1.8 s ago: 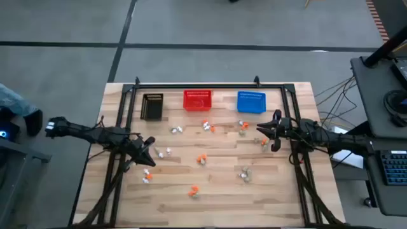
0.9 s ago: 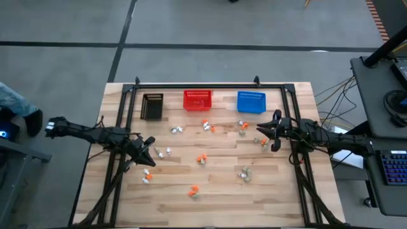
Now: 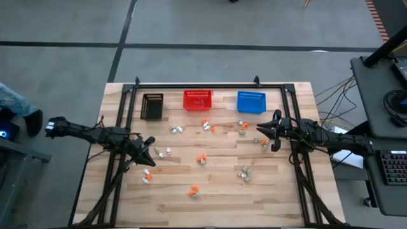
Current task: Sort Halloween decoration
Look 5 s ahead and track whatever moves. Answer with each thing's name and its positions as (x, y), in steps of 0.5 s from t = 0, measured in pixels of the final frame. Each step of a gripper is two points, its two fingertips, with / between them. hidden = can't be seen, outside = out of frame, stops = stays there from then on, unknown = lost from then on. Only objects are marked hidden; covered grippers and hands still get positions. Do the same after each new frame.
robot's left gripper: (155, 166)/(155, 166) (155, 166)/(155, 166) (155, 166)/(155, 166) (155, 166)/(155, 166) (155, 150)/(155, 150) (151, 145)/(151, 145) (146, 142)/(146, 142) (144, 141)/(144, 141) (153, 134)/(153, 134) (166, 137)/(166, 137) (173, 137)/(173, 137)
robot's right gripper: (255, 130)/(255, 128) (255, 130)/(255, 128) (255, 130)/(255, 128) (255, 130)/(255, 128) (255, 131)/(255, 128) (258, 125)/(258, 123) (258, 124)/(258, 123) (256, 120)/(256, 119) (246, 127)/(246, 126) (248, 128)/(249, 127) (244, 132)/(245, 131)

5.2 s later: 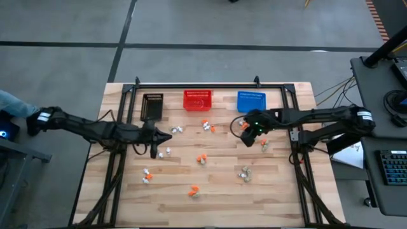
robot's left gripper: (172, 137)/(172, 137) (176, 138)/(176, 138) (177, 138)/(177, 138) (177, 138)/(177, 138) (179, 139)/(179, 139) (181, 141)/(181, 141) (183, 140)/(183, 140) (181, 137)/(181, 137) (172, 126)/(172, 126) stops
robot's right gripper: (243, 133)/(244, 132) (242, 133)/(242, 130) (242, 137)/(242, 131) (242, 136)/(243, 130) (243, 136)/(243, 133) (243, 135)/(243, 135) (237, 131)/(237, 131) (213, 106)/(213, 106) (198, 94)/(198, 94) (199, 98)/(199, 98) (200, 99)/(200, 98)

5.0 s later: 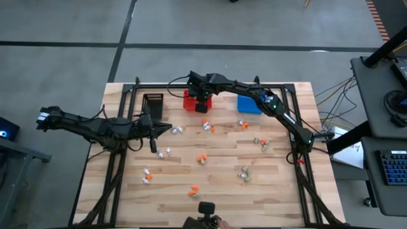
robot's left gripper: (172, 126)/(172, 126) (172, 126)/(172, 126) (174, 128)/(174, 128) (179, 137)/(179, 137) (175, 147)/(175, 147) (169, 148)/(169, 148) (168, 148)/(170, 150) (166, 147)/(170, 151) (170, 149)/(172, 151) (172, 150)/(173, 150) (174, 148)/(174, 148)
robot's right gripper: (200, 99)/(200, 98) (200, 99)/(200, 96) (204, 106)/(205, 104) (210, 121)/(210, 119) (217, 132)/(217, 130) stops

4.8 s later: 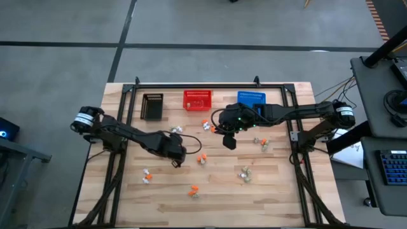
robot's left gripper: (173, 149)/(173, 149) (175, 143)/(175, 143) (162, 119)/(162, 119) (152, 103)/(152, 103) (153, 105)/(153, 105) (154, 106)/(154, 106) (152, 105)/(155, 107) (155, 99)/(157, 101) (174, 110)/(176, 113) (180, 121)/(181, 124) (182, 121)/(184, 124)
robot's right gripper: (215, 132)/(216, 130) (216, 135)/(217, 133) (219, 137)/(220, 136) (219, 137)/(220, 136) (219, 137)/(220, 136) (219, 137)/(220, 135) (219, 136)/(220, 135) (220, 137)/(221, 135) (233, 141)/(234, 139) (252, 145)/(253, 143) (260, 144)/(261, 142)

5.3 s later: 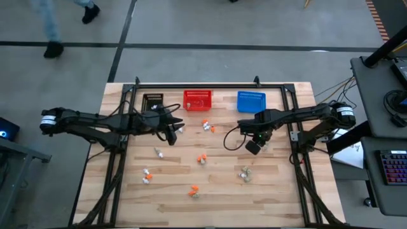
orange pumpkin figurine: hidden hidden (263, 141) hidden hidden hidden hidden hidden hidden hidden (263, 128)
robot's right gripper: (260, 143)/(261, 141) (256, 144)/(258, 141) (260, 144)/(265, 139) (261, 143)/(264, 137) (264, 144)/(268, 138) (262, 144)/(266, 138) (262, 144)/(265, 138) (262, 145)/(265, 139) (262, 143)/(264, 139) (261, 135)/(262, 132) (249, 126)/(249, 124)

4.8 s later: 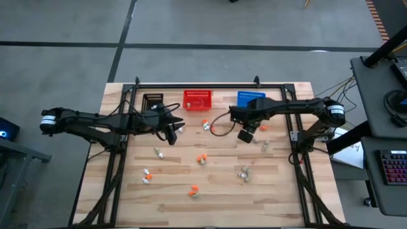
robot's right gripper: (249, 128)/(250, 125) (258, 125)/(258, 124) (265, 132)/(265, 126) (264, 130)/(264, 124) (263, 130)/(263, 126) (264, 129)/(264, 129) (246, 112)/(246, 112) (244, 99)/(244, 98) (250, 98)/(250, 98) (246, 101)/(246, 101) (247, 105)/(248, 103)

